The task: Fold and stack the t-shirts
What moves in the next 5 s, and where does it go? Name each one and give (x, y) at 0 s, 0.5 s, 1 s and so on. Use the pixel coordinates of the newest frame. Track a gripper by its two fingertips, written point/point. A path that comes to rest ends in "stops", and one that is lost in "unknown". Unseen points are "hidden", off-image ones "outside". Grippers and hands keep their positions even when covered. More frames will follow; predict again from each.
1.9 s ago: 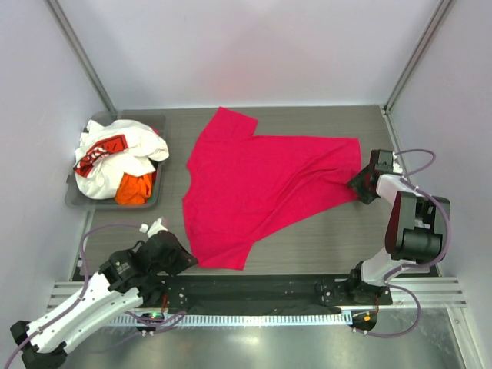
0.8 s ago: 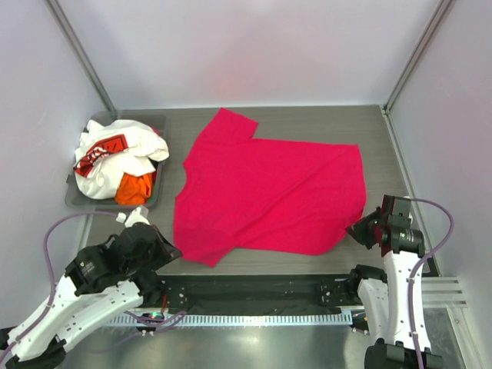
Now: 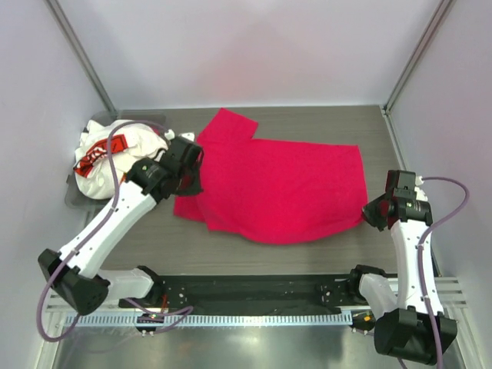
red t-shirt: (268, 184) (265, 175) (265, 173) (265, 172) (265, 172) (267, 172) (270, 160) (269, 189) stops
robot's left gripper: (197, 189)/(197, 189) (201, 160)/(201, 160) (200, 152)/(202, 152) (170, 181)/(195, 174) (180, 218)/(198, 204) (194, 198)/(194, 198) (190, 163)/(190, 163) (188, 229)/(189, 228) (182, 204)/(199, 190) (205, 135)/(221, 129) (215, 130)/(226, 126)
robot's right gripper: (364, 216)/(365, 216) (367, 197)/(367, 197) (358, 181)/(367, 192) (356, 196)/(373, 218) (345, 212)/(361, 232) (354, 213)/(354, 213) (372, 188)/(372, 188) (365, 228)/(366, 230) (362, 207)/(377, 231) (335, 185)/(356, 203) (321, 191)/(342, 206)

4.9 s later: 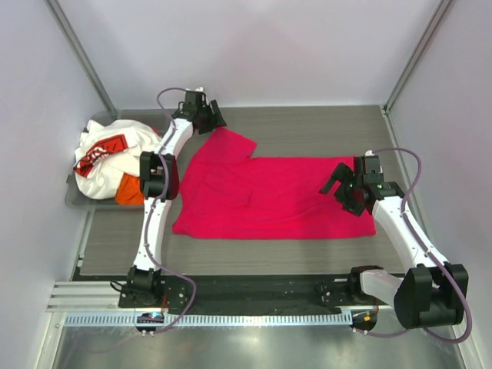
red t-shirt: (268, 192) (268, 192) (268, 192) (268, 192) (268, 192) (268, 193) (270, 195) (271, 202) (271, 208) stops
robot's left gripper: (214, 129)/(226, 125) (224, 132)/(224, 132) (222, 132)/(222, 132) (215, 133)/(215, 133) (215, 133)/(215, 133) (212, 134)/(212, 134) (204, 133)/(204, 133) (193, 159)/(193, 159) (177, 194)/(177, 194) (173, 222)/(182, 214) (181, 219)/(193, 208)
robot's right gripper: (321, 192)/(342, 207) (324, 189)/(345, 203) (348, 152)/(363, 162) (348, 151)/(359, 157) (354, 157)/(354, 157) (351, 156)/(351, 156) (354, 161)/(354, 161) (364, 178)/(364, 178) (367, 190)/(367, 190) (364, 186)/(381, 205) (323, 178)/(344, 192)

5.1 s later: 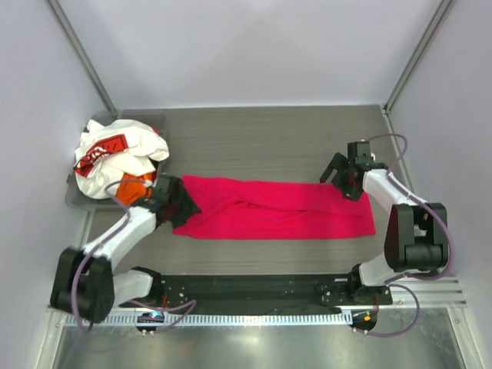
red t-shirt: (272, 210) (278, 204) (254, 209) (250, 211) (250, 211) (244, 188) (244, 187) (244, 187) (244, 187) (244, 187) (249, 192)
robot's left gripper: (186, 220)/(199, 211) (209, 190)/(221, 182) (239, 142)/(257, 135) (199, 119)/(226, 111) (179, 196)/(204, 189) (179, 207)/(203, 200) (189, 241)/(208, 231) (199, 253)/(215, 244) (205, 256)/(214, 250) (210, 256)/(212, 255) (218, 261)/(218, 261)
robot's right gripper: (322, 182)/(343, 195) (320, 199)/(341, 212) (246, 246)/(271, 256) (240, 188)/(263, 196) (222, 157)/(239, 165) (221, 131)/(234, 140) (246, 135)/(264, 143) (252, 243)/(272, 248) (257, 254)/(269, 258) (264, 258)/(267, 260) (278, 267)/(278, 267)

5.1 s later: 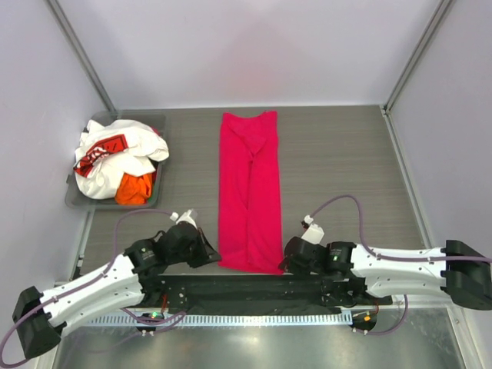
red t-shirt: (250, 193) (249, 177) (250, 167) (250, 166) (249, 163) stops
robot's left gripper: (220, 256)/(220, 256) (218, 222)/(218, 222) (220, 186)/(220, 186) (216, 167)/(216, 167) (215, 168)/(215, 168) (219, 159)/(219, 159) (203, 157)/(219, 150) (194, 204)/(209, 198) (175, 207)/(193, 204) stops
robot's right gripper: (281, 267)/(281, 267) (287, 217)/(287, 217) (290, 187)/(290, 187) (282, 169)/(282, 169) (277, 168)/(278, 168) (279, 162)/(279, 162) (277, 151)/(299, 157) (245, 175)/(264, 177) (242, 165)/(260, 167) (252, 139)/(271, 141) (246, 173)/(266, 172)

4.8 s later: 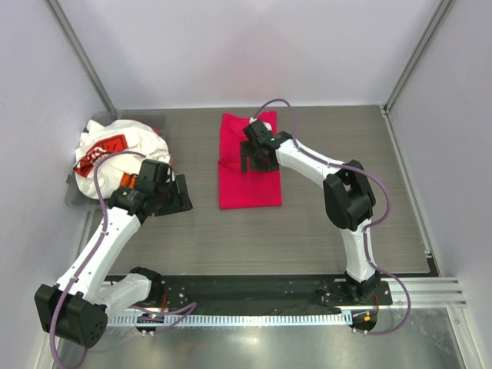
red t-shirt: (250, 161) (250, 161) (250, 161) (250, 161) (250, 161) (250, 161) (251, 165) (251, 177) (247, 201) (248, 198) (249, 194)
robot's left gripper: (174, 209)/(191, 206) (173, 209)/(190, 205) (173, 209)/(190, 205) (180, 210)/(196, 206) (199, 213)/(213, 206) (214, 211)/(225, 203) (225, 204)/(226, 203) (227, 214)/(227, 214) (213, 225)/(213, 224) (214, 197)/(214, 197) (215, 177)/(215, 176)
robot's right gripper: (246, 171)/(267, 170) (246, 174)/(266, 173) (251, 148)/(271, 150) (278, 167)/(298, 171) (275, 199)/(288, 204) (278, 202)/(283, 204) (279, 204)/(279, 204) (286, 216)/(286, 216) (290, 230)/(290, 230) (291, 193)/(291, 193) (286, 169)/(286, 169)

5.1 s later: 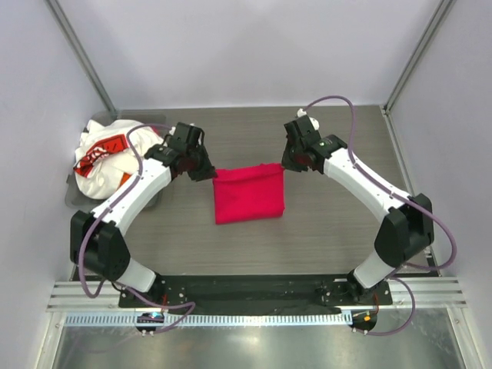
red t-shirt: (249, 194) (246, 186) (246, 184) (248, 185) (253, 189) (254, 190) (254, 189) (270, 185) (318, 159) (349, 138) (355, 131)
robot's left gripper: (215, 175)/(215, 175) (211, 163)/(217, 159) (200, 165)/(215, 157) (227, 206)/(240, 200) (218, 205)/(233, 200) (192, 182)/(212, 180) (173, 205)/(193, 204) (164, 206)/(184, 204) (154, 207)/(178, 203) (150, 207)/(173, 202) (143, 206)/(166, 199)
robot's right gripper: (285, 166)/(285, 166) (271, 149)/(287, 152) (264, 158)/(286, 163) (257, 192)/(273, 197) (264, 204)/(283, 211) (277, 183)/(295, 189) (280, 187)/(291, 190) (297, 181)/(298, 181) (344, 155)/(344, 155) (376, 129)/(376, 129) (378, 111)/(382, 112)

